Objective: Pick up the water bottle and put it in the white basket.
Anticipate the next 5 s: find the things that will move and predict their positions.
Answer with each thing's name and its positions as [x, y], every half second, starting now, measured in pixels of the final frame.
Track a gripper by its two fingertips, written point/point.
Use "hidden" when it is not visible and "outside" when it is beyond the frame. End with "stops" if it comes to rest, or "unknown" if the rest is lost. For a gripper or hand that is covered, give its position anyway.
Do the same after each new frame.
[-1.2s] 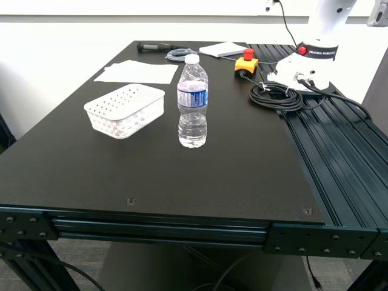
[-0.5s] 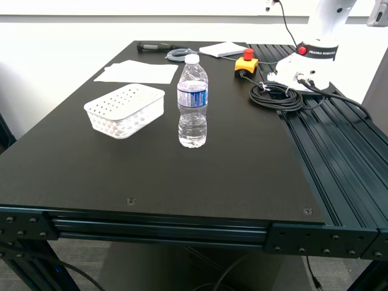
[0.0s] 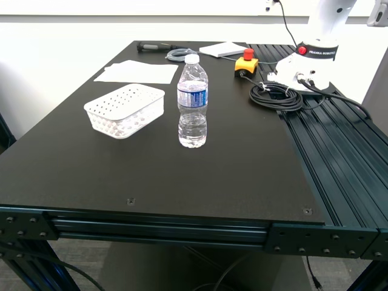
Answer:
clear plastic water bottle: [193, 102] [193, 102] [193, 102] [193, 102] [193, 102] [196, 101] [187, 79] [144, 45] [113, 73] [105, 106] [104, 108]
black robot gripper: outside outside outside [181, 52]/[172, 43] [193, 70]/[183, 59] [200, 74]/[192, 63] [187, 50]/[183, 42] [141, 15]/[138, 9] [119, 23]/[115, 16] outside outside

